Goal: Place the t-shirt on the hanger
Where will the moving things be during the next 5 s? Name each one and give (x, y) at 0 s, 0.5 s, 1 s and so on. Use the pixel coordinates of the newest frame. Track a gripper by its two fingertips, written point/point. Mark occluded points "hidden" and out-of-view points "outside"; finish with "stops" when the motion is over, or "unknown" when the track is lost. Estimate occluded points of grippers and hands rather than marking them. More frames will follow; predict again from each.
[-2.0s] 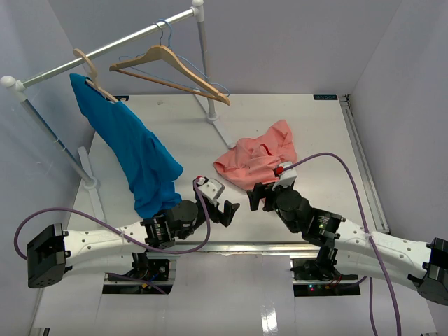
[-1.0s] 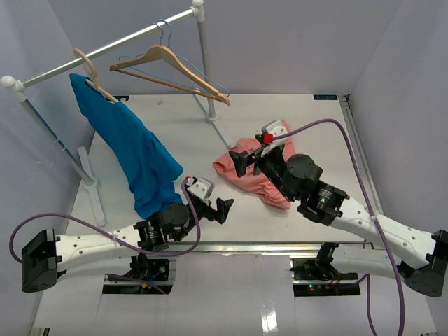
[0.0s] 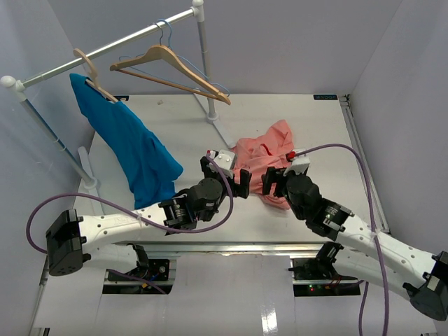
pink t-shirt: (262, 162) (262, 165) (262, 169) (263, 175) (265, 182) (265, 182) (265, 182) (264, 170) (263, 161) (263, 166) (263, 171)
robot's left gripper: (225, 164)/(249, 172) (214, 174)/(236, 183) (212, 173)/(233, 179) (224, 175)/(243, 181) (205, 187)/(221, 190) (209, 190)/(219, 191) (219, 185)/(223, 185) (222, 146)/(222, 146) (216, 164)/(216, 164) (218, 168)/(218, 168) (219, 163)/(219, 163)
robot's right gripper: (263, 175)/(285, 173) (252, 151)/(267, 151) (272, 174)/(272, 174) (273, 199)/(274, 199) (278, 190)/(278, 190) (278, 190)/(278, 190) (278, 189)/(278, 189) (300, 129)/(301, 129) (291, 142)/(297, 143) (257, 168)/(269, 165) (233, 205)/(241, 199)

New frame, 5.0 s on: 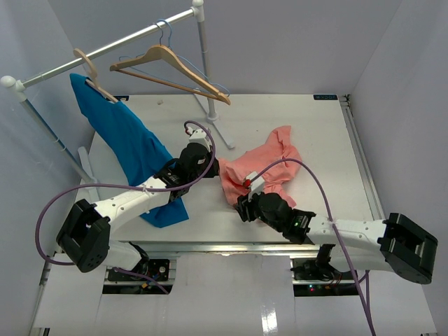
pink t-shirt: (263, 171) (265, 172) (265, 172) (265, 172) (265, 172) (259, 174) (253, 181) stops
robot's left gripper: (219, 164)/(219, 164) (219, 163)/(219, 163) (219, 164)/(219, 164) (218, 163)/(218, 163) (217, 163)/(217, 163) (212, 162)/(212, 162) (209, 161)/(209, 161) (211, 164)/(211, 164) stops
robot's right gripper: (234, 204)/(242, 198) (228, 202)/(240, 195) (222, 196)/(237, 191) (233, 197)/(247, 193) (241, 196)/(242, 195) (256, 176)/(256, 176) (253, 172)/(254, 171) (243, 178)/(251, 174) (247, 176)/(257, 173) (252, 188)/(260, 185) (250, 189)/(260, 186)

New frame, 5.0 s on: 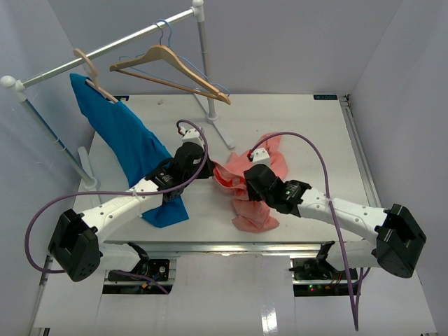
pink t-shirt: (254, 183) (254, 183) (256, 179) (262, 168) (257, 173) (255, 176) stops
robot's left gripper: (213, 165)/(213, 165) (213, 165)/(213, 165) (214, 160)/(214, 160) (220, 154)/(220, 154) (214, 159)/(227, 160) (212, 95)/(228, 92) (204, 96)/(217, 91) (203, 94)/(217, 89) (199, 92)/(213, 88) (201, 91)/(215, 86) (195, 97)/(208, 93)
robot's right gripper: (250, 189)/(260, 186) (257, 185)/(259, 184) (274, 152)/(275, 152) (279, 160)/(279, 160) (267, 173)/(267, 173) (265, 174)/(265, 174) stops

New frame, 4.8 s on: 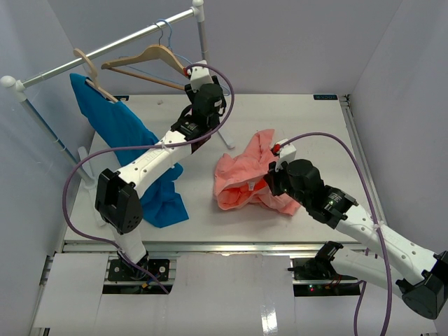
wooden hanger with metal hook: (162, 68) (167, 70) (171, 73) (170, 72) (168, 71) (167, 70) (163, 71) (165, 76) (168, 81) (167, 81) (163, 78)
robot's left gripper: (201, 94)/(214, 90) (191, 98)/(204, 94) (180, 94)/(194, 89) (178, 91)/(193, 85) (186, 91)/(201, 86) (187, 91)/(201, 86) (180, 90)/(194, 84) (171, 84)/(182, 81) (163, 80)/(172, 78) (166, 76)/(168, 75) (163, 71)/(165, 71)

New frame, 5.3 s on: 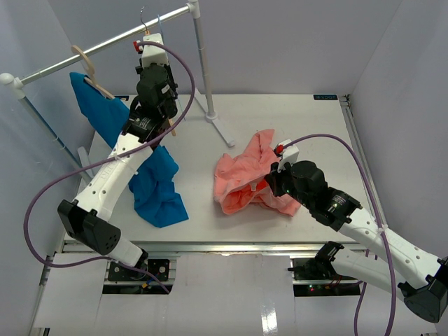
wooden hanger with metal hook: (158, 76) (160, 105) (172, 144) (181, 163) (187, 171) (186, 171) (191, 175) (195, 180) (203, 176) (212, 176) (225, 173)
robot's left gripper: (154, 67)/(157, 66) (156, 94)/(158, 94) (168, 135)/(170, 135) (182, 156)/(184, 157) (186, 171)/(187, 172) (183, 173)/(184, 174) (186, 184)/(187, 185) (191, 183)/(193, 184) (199, 177)/(200, 178) (209, 176)/(210, 178) (215, 172)/(216, 174)
robot's right gripper: (266, 176)/(266, 176) (266, 176)/(266, 176) (266, 176)/(266, 176) (268, 175)/(269, 175) (275, 173)/(275, 173) (268, 164)/(269, 164) (268, 164)/(269, 164) (266, 163)/(266, 163) (260, 159)/(260, 159) (254, 153)/(254, 153) (245, 150)/(245, 149)

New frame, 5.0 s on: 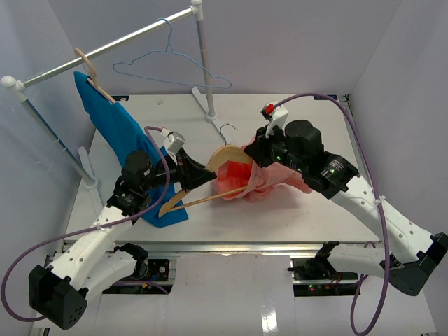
pink t-shirt: (260, 174) (259, 175) (258, 176) (258, 178) (262, 177) (267, 178) (269, 178) (267, 181) (265, 184) (267, 185) (270, 186)
wooden hanger with metal hook: (225, 173) (229, 176) (234, 179) (234, 179) (235, 177) (237, 178) (239, 178) (240, 182) (241, 186) (244, 188) (248, 190)
robot's left gripper: (215, 172)/(216, 174) (217, 179)/(218, 180) (219, 180)/(219, 182) (219, 179)/(220, 180) (215, 178)/(216, 180) (215, 180)/(216, 182) (216, 181)/(216, 182) (219, 184)/(219, 186) (221, 186)/(221, 187) (226, 184)/(227, 185) (227, 186)/(228, 189)
robot's right gripper: (245, 150)/(245, 149) (239, 152)/(240, 152) (234, 151)/(236, 150) (223, 158)/(231, 151) (230, 181)/(241, 153) (245, 167)/(249, 146) (254, 168)/(255, 152) (247, 171)/(247, 169) (244, 172)/(244, 168) (230, 178)/(229, 169) (231, 182)/(230, 178)

